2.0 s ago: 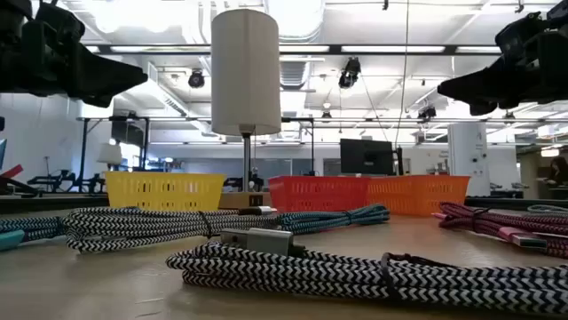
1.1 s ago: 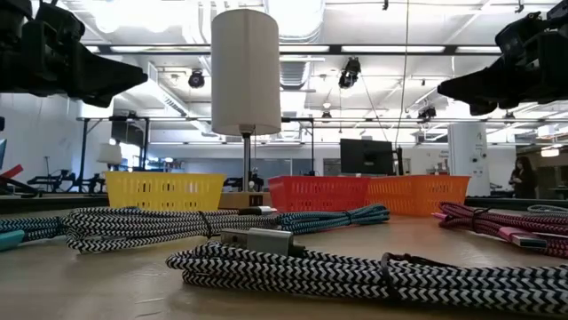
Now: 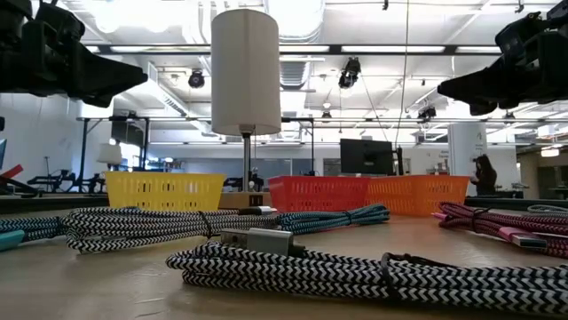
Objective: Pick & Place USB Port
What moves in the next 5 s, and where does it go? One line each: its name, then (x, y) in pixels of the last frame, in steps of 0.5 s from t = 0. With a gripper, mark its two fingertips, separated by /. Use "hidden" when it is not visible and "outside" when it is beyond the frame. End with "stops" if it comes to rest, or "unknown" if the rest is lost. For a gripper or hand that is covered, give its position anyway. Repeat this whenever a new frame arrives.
robot's left gripper: (141, 81)/(137, 77) (141, 81)/(137, 77) (141, 81)/(137, 77) (141, 81)/(137, 77) (141, 81)/(137, 77) (141, 81)/(137, 77) (141, 81)/(137, 77) (141, 81)/(137, 77) (141, 81)/(137, 77) (141, 81)/(137, 77) (142, 74)/(138, 66)
robot's right gripper: (441, 88)/(439, 90) (441, 88)/(439, 90) (441, 88)/(439, 90) (441, 88)/(439, 90) (441, 88)/(439, 90) (441, 88)/(439, 90) (441, 88)/(439, 90) (441, 88)/(439, 90) (441, 88)/(439, 90) (441, 88)/(439, 90) (441, 73)/(438, 78)

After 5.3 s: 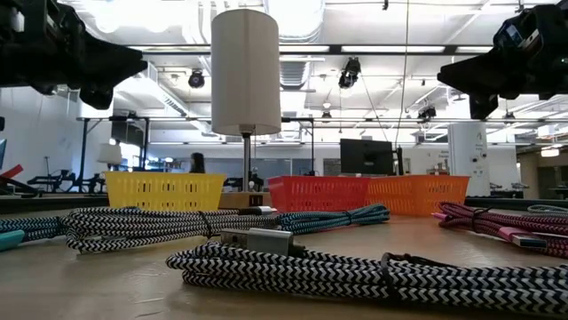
teal braided USB cable: (58, 228) (58, 228) (58, 228) (58, 228) (58, 228) (58, 228) (54, 228) (64, 216) (112, 172) (185, 106) (177, 134)
robot's left gripper: (142, 66)/(139, 58) (150, 75)/(147, 65) (172, 56)/(170, 48) (195, 60)/(193, 44) (195, 68)/(194, 46) (152, 130)/(157, 109) (115, 202)/(122, 194) (98, 242)/(96, 243) (191, 146)/(191, 146) (230, 96)/(230, 96) (215, 129)/(215, 129)
robot's right gripper: (441, 73)/(438, 77) (445, 41)/(442, 45) (435, 28)/(431, 35) (396, 52)/(396, 58) (376, 61)/(377, 65) stops

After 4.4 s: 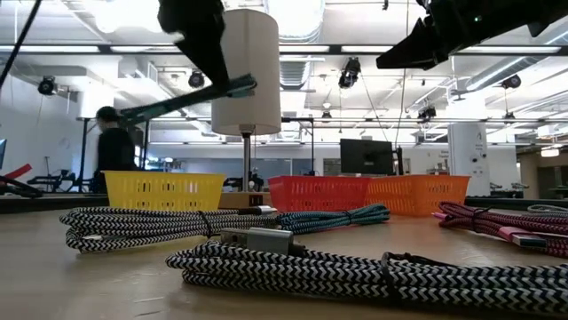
teal braided USB cable: (186, 100) (179, 128) (171, 156) (165, 179) (165, 183) stops
yellow plastic basket: (165, 193) (160, 193) (156, 192) stops
robot's left gripper: (229, 89)/(229, 89) (224, 117)/(225, 117) (197, 154)/(198, 155) (190, 168)/(192, 169) (197, 164)/(203, 167) (223, 106)/(226, 104) (102, 110)/(94, 103) outside outside outside (30, 164)/(29, 164)
robot's right gripper: (377, 63)/(377, 66) (377, 64)/(378, 67) (377, 64)/(378, 69) (377, 64)/(378, 69) (377, 65)/(378, 69) (383, 70)/(382, 76) (367, 97)/(364, 102) (346, 98)/(344, 102) stops

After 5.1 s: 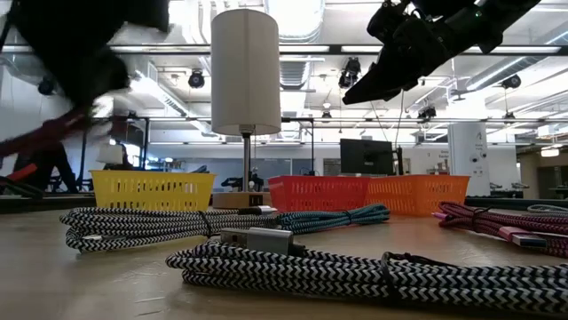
pink braided USB cable: (43, 136) (206, 88) (285, 98) (299, 127) (305, 153) (304, 175) (303, 182) (301, 186) (299, 190) stops
red plastic basket: (319, 195) (319, 195) (319, 195) (319, 195) (319, 195) (308, 194) (301, 194) stops
robot's left gripper: (100, 117)/(100, 116) (265, 12)/(265, 12) (302, 61)/(302, 61) (292, 99)/(293, 99) (308, 129)/(308, 129) (312, 165)/(314, 165) (308, 164)/(314, 163) (306, 168)/(315, 167) (296, 167)/(304, 168) (315, 143)/(321, 141) (305, 106)/(309, 103)
robot's right gripper: (346, 97)/(344, 101) (351, 87)/(349, 92) (386, 83)/(383, 91) (384, 101)/(381, 107) (384, 103)/(381, 109) (384, 103)/(381, 110) (386, 105)/(383, 112) (387, 106)/(383, 112) (386, 105)/(384, 112) (398, 128)/(398, 136) (449, 163)/(453, 170)

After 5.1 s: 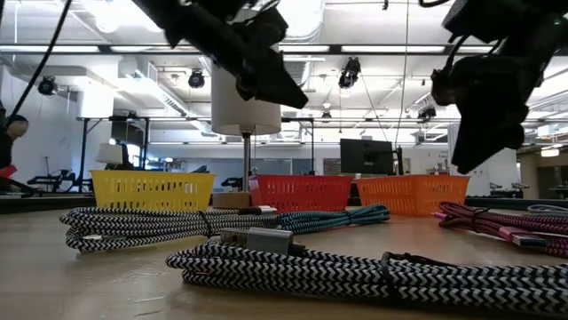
black-and-white braided USB cable: (552, 212) (552, 212) (552, 212) (545, 204) (511, 165) (452, 125) (428, 136) (415, 159) (410, 170) (405, 181) (402, 187)
robot's left gripper: (301, 102)/(305, 99) (280, 105)/(282, 101) (282, 100)/(285, 97) (283, 98)/(286, 95) (283, 98)/(286, 95) (284, 95)/(287, 91) (286, 91)/(289, 87) (286, 92)/(289, 88) (286, 92)/(289, 88) (284, 96)/(288, 91) (277, 111)/(280, 106)
robot's right gripper: (456, 164)/(461, 171) (521, 183)/(534, 186) (545, 204)/(563, 206) (543, 218)/(554, 220) (468, 153)/(469, 154) (409, 91)/(410, 91) (375, 119)/(376, 119) (385, 141)/(387, 141) (382, 164)/(386, 163) (366, 126)/(369, 130) (370, 127)/(370, 130)

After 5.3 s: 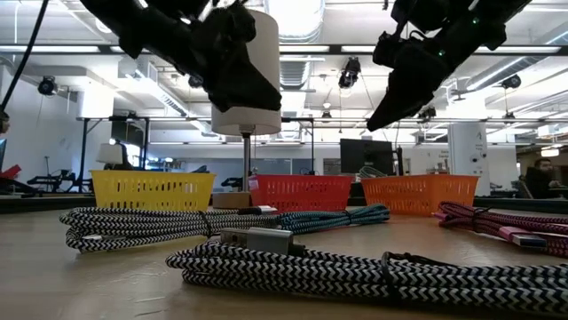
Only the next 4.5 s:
robot's left gripper: (280, 102)/(281, 95) (276, 77)/(273, 67) (279, 74)/(279, 64) (298, 90)/(298, 81) (356, 144)/(360, 138) (348, 197)/(356, 199) (348, 192)/(359, 191) (358, 187)/(370, 183) (360, 216)/(372, 214) (374, 212)/(375, 212)
robot's right gripper: (369, 126)/(369, 128) (353, 103)/(352, 105) (346, 92)/(345, 94) stops

